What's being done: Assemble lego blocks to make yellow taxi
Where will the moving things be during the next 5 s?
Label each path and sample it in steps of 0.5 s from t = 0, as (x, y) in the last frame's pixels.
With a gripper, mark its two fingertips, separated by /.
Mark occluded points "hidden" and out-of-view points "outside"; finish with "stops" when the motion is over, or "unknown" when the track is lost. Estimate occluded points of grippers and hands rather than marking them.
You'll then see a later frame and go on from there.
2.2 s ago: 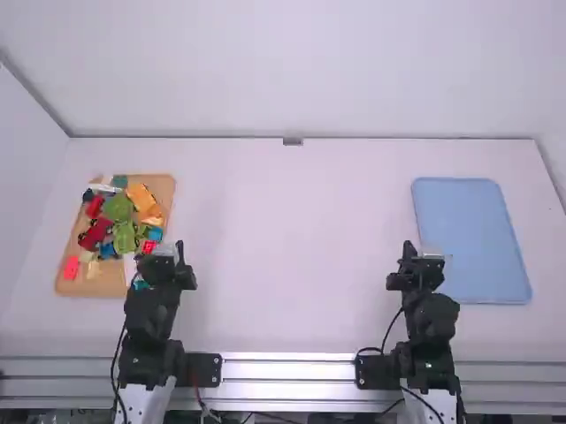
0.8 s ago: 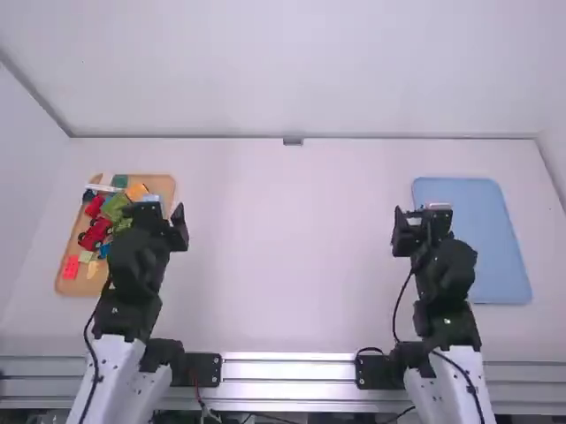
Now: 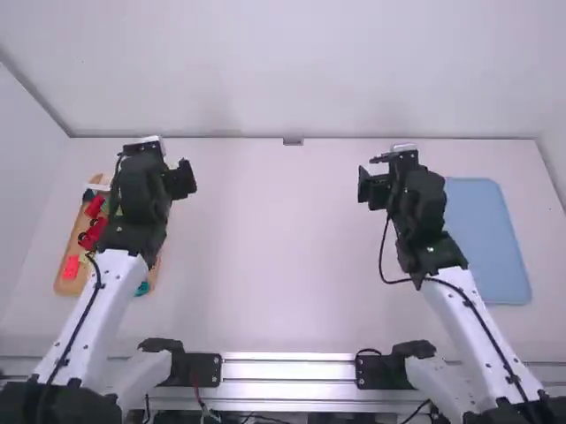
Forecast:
yellow wheeled lego car base: hidden hidden hidden (141, 197) (141, 197) (142, 198) (144, 199) hidden (214, 162) (256, 215) (287, 258)
robot's left gripper: (145, 169)/(184, 162) (130, 179)/(171, 166) (113, 182)/(149, 165) (122, 182)/(154, 167) (123, 193)/(147, 180) (130, 196)/(152, 184) (135, 210)/(156, 197) (138, 208)/(154, 199) (159, 181)/(178, 177) (256, 227)/(265, 244) (277, 250)/(277, 270)
robot's right gripper: (359, 167)/(399, 160) (353, 165)/(395, 157) (353, 165)/(395, 157) (353, 164)/(395, 157) (344, 166)/(385, 158) (337, 167)/(378, 156) stops

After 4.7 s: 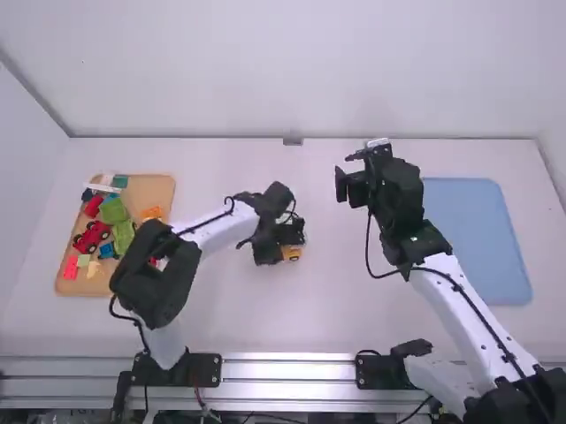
robot's left gripper: (271, 243)/(274, 262) (277, 245)/(277, 277) (263, 207)/(278, 239) (147, 186)/(187, 182) (75, 254)/(113, 233) (61, 260)/(94, 250) (84, 272)/(104, 269) (83, 269)/(103, 266) (92, 272)/(105, 270) (95, 280)/(107, 278) (92, 278)/(104, 275)

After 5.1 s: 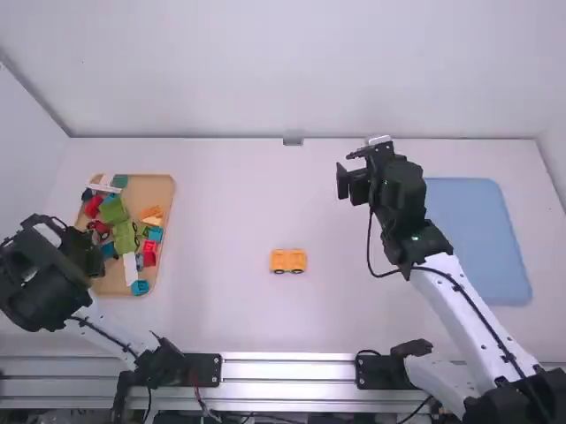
pale yellow lego brick: hidden hidden hidden hidden hidden hidden hidden (286, 186) (278, 196) stops
robot's left gripper: (91, 276)/(102, 274) (91, 274)/(98, 272) (89, 231)/(97, 231) (204, 180)/(210, 186) (266, 184)/(269, 190) (274, 184)/(277, 191) (267, 172)/(285, 205) (267, 174)/(277, 207) (279, 189)/(280, 214) (280, 195)/(280, 213) (281, 199)/(281, 209)
robot's right gripper: (338, 164)/(379, 153) (337, 164)/(379, 152) (323, 156)/(360, 143) (294, 164)/(312, 153) (281, 183)/(289, 177) (272, 187)/(277, 183) (273, 187)/(276, 184) (282, 186)/(285, 179) (275, 204)/(275, 194) stops

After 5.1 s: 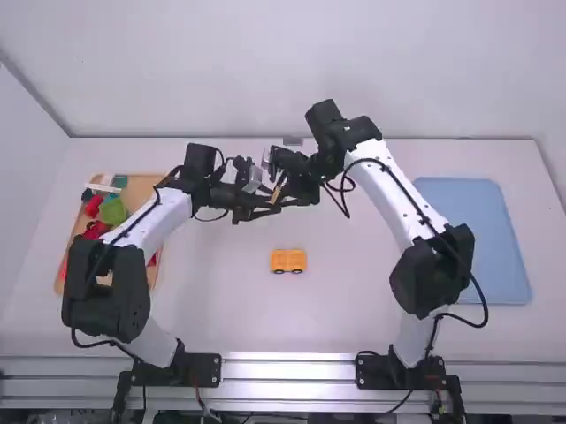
pale yellow lego brick: (276, 195) (282, 165) (281, 151) (280, 150) (280, 149) (320, 153) (337, 205) hidden hidden hidden (337, 264)
robot's left gripper: (281, 199)/(281, 208) (284, 167)/(284, 178) (284, 153)/(285, 164) (283, 150)/(285, 161) (282, 137)/(286, 174) (275, 150)/(286, 180) (264, 160)/(278, 188) (253, 168)/(271, 194) (253, 169)/(271, 194) (252, 169)/(271, 194) (258, 184)/(271, 211)
robot's right gripper: (275, 203)/(276, 191) (276, 182)/(276, 156) (280, 164)/(277, 139) (277, 158)/(275, 140) (277, 151)/(276, 141) (312, 149)/(319, 144) (330, 203)/(337, 198) (323, 249)/(327, 241) (330, 264)/(333, 250) (325, 263)/(335, 233) (328, 249)/(349, 221)

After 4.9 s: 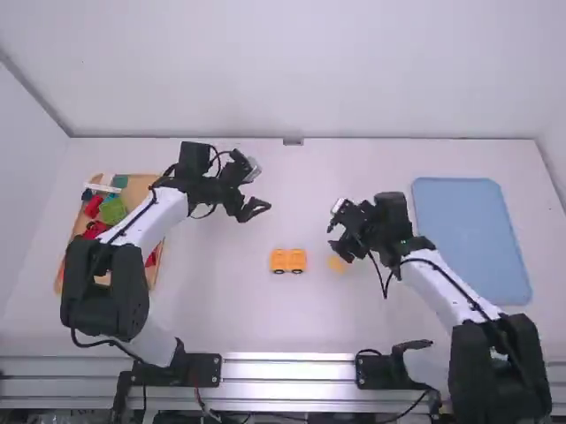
pale yellow lego brick: (337, 264) (337, 264) (337, 264) (337, 264) (336, 265) (336, 266) (334, 259) (329, 249) (317, 253) (305, 256) (297, 257)
robot's left gripper: (255, 180)/(270, 206) (266, 190)/(273, 222) (268, 190)/(275, 222) (272, 205)/(276, 236) (274, 224)/(275, 258) (273, 229)/(275, 262) (273, 234)/(275, 268) (279, 240)/(284, 273) (280, 241)/(285, 273) (284, 252)/(286, 271) (285, 252)/(286, 271)
robot's right gripper: (328, 241)/(348, 211) (327, 269)/(347, 242) (332, 274)/(342, 257) (334, 271)/(339, 262) (332, 271)/(337, 259) (331, 273)/(335, 262) (329, 270)/(331, 261) (321, 253)/(323, 244) (305, 258)/(305, 248) (298, 261)/(297, 252) (294, 261)/(294, 252)

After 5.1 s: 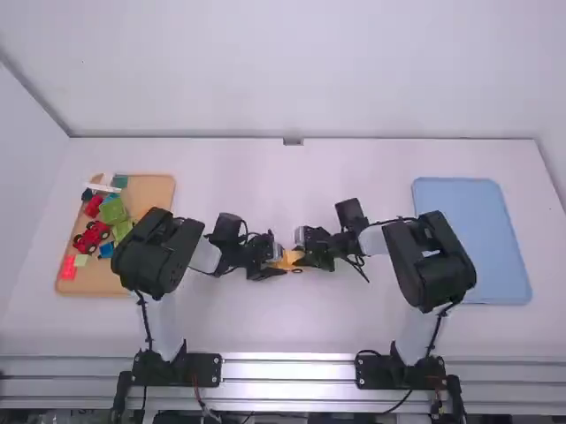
robot's left gripper: (285, 252)/(286, 271) (285, 252)/(286, 272) (285, 252)/(286, 272) (285, 252)/(286, 272) (285, 252)/(286, 272) (285, 252)/(286, 272) (285, 252)/(286, 272) (285, 252)/(286, 272) (285, 252)/(286, 271) (286, 249)/(287, 271) (285, 238)/(289, 271)
robot's right gripper: (294, 261)/(293, 252) (296, 262)/(295, 252) (296, 263)/(296, 250) (296, 251)/(296, 235) (299, 256)/(299, 256) (300, 257)/(300, 257) (301, 250)/(301, 250) (290, 259)/(290, 259) (291, 258)/(291, 258) (292, 258)/(292, 244) (298, 229)/(311, 194)

